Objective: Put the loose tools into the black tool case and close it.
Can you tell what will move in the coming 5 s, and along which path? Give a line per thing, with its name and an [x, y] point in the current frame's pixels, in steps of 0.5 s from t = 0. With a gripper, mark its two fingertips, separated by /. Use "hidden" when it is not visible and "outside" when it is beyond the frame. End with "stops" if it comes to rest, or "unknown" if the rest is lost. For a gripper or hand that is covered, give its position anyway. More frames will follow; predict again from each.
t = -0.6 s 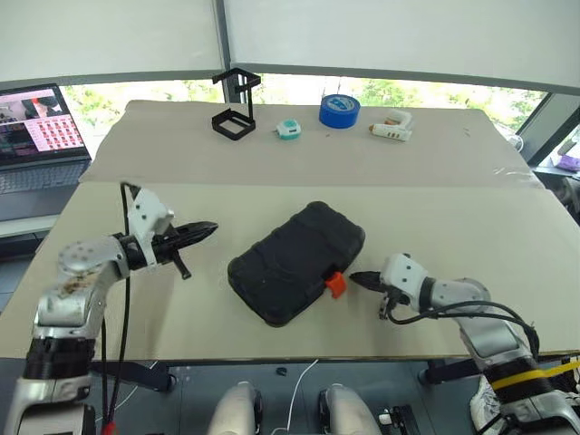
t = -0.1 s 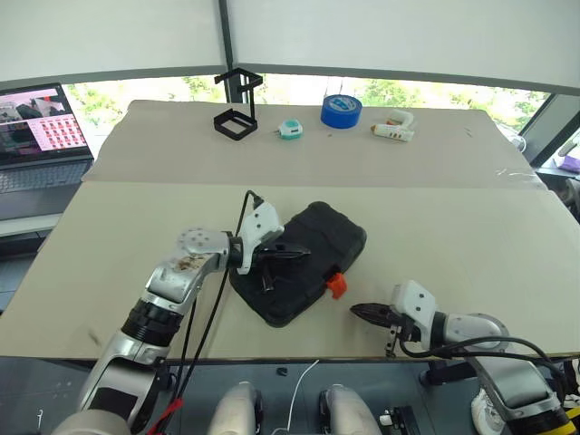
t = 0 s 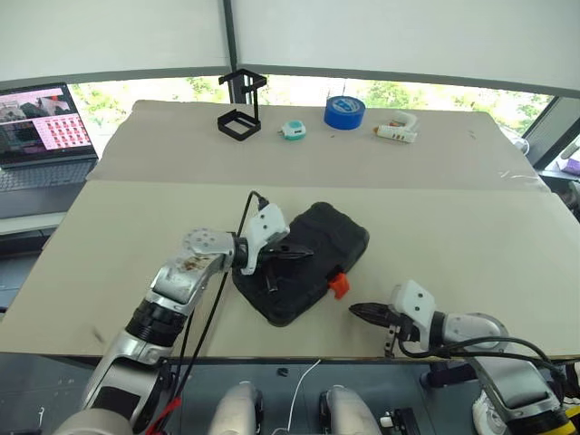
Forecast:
black tool case with orange latch: [297, 263] [297, 263] [297, 263] [297, 263] [294, 264] [287, 264] [284, 263] stops
left gripper: [314, 252]/[314, 254] [312, 252]/[312, 254] [311, 253]/[311, 255] [314, 253]/[314, 255] [311, 252]/[311, 254] [311, 250]/[311, 253] [311, 250]/[311, 253] [309, 250]/[309, 252] [306, 250]/[306, 252] [284, 251]/[287, 260] [208, 249]/[227, 284]
right gripper: [349, 307]/[349, 309] [339, 300]/[339, 302] [328, 292]/[328, 295] [332, 290]/[332, 293] [332, 283]/[332, 285] [324, 282]/[324, 284] [321, 281]/[321, 284] [314, 286]/[314, 289] [308, 289]/[308, 291] [320, 280]/[318, 289] [377, 253]/[362, 290]

